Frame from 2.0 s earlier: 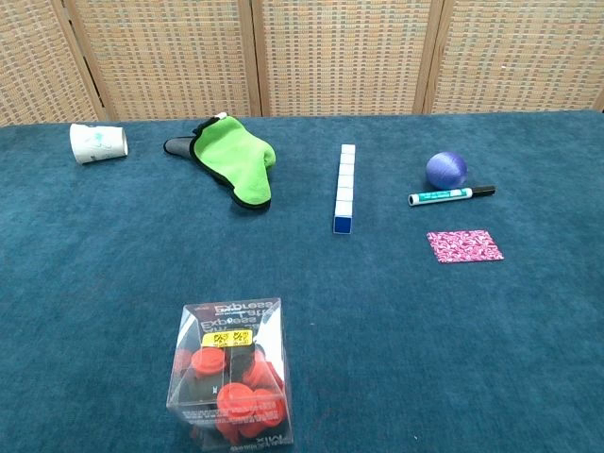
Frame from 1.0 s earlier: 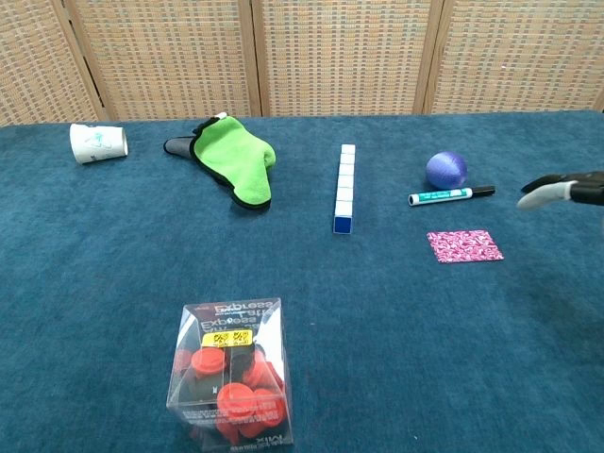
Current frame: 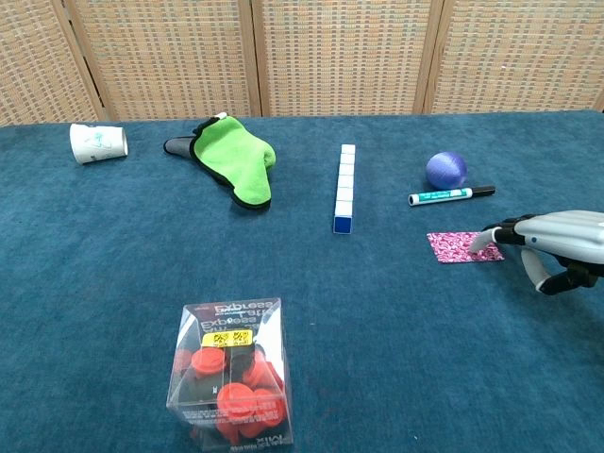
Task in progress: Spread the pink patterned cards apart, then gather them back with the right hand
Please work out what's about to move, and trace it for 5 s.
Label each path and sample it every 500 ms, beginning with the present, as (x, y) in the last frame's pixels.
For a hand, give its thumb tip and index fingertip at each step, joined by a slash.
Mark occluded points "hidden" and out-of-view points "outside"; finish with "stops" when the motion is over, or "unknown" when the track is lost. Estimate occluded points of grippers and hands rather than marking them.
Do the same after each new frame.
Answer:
pink patterned card: (465, 246) (487, 278) (495, 288) stops
pink patterned card: (465, 246) (470, 255) (471, 257) (471, 257) (478, 258) (514, 262) (563, 262) stops
five-fingered robot hand: (526, 252)/(471, 250) (557, 281)/(490, 280) (598, 300)/(512, 297) (541, 250)/(472, 249) (524, 256)/(467, 255) (568, 265)/(510, 262) (602, 264)/(565, 257) (602, 260)/(559, 224) (525, 249)/(480, 196) (494, 257)/(463, 220) (483, 261)/(455, 227)

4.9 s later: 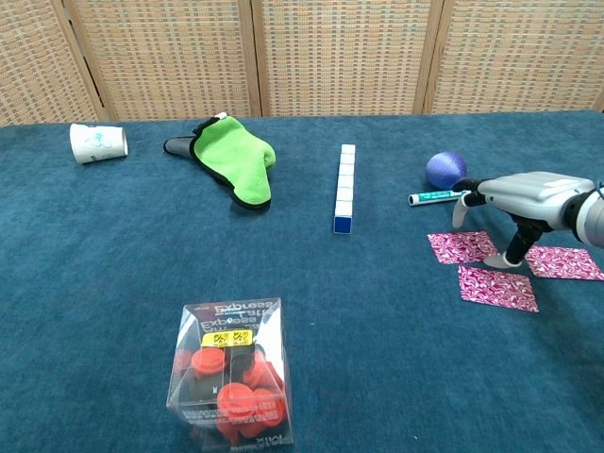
pink patterned card: (464, 247) (464, 247) (464, 247) (465, 248) (469, 248) (497, 247) (505, 265) (497, 277) (501, 283) (505, 293) (505, 291)
five-fingered robot hand: (484, 260)/(456, 226) (479, 264)/(453, 231) (478, 264)/(454, 232) (479, 264)/(455, 233) (483, 264)/(460, 231) (512, 266)/(488, 230) (518, 287)/(498, 247) (508, 301)/(494, 260) (511, 306)/(498, 265) (513, 317)/(500, 273) (516, 310)/(502, 265)

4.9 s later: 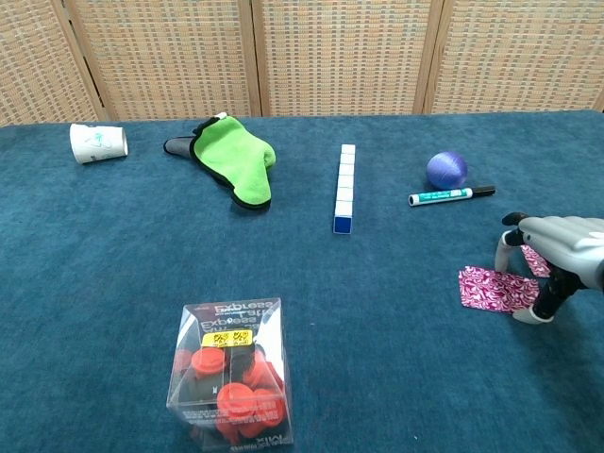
pink patterned card: (563, 262) (563, 262) (563, 262) (563, 262) (563, 262) (563, 263) (566, 262) (558, 258) (531, 279) (515, 290) (513, 288)
five-fingered robot hand: (512, 314)/(499, 272) (532, 291)/(514, 239) (552, 273)/(530, 216) (564, 277)/(546, 232) (562, 282)/(544, 239) (560, 283)/(545, 245) (561, 278)/(549, 245) (553, 275)/(542, 240) (523, 295)/(517, 259) (506, 308)/(501, 271) (505, 308)/(495, 265)

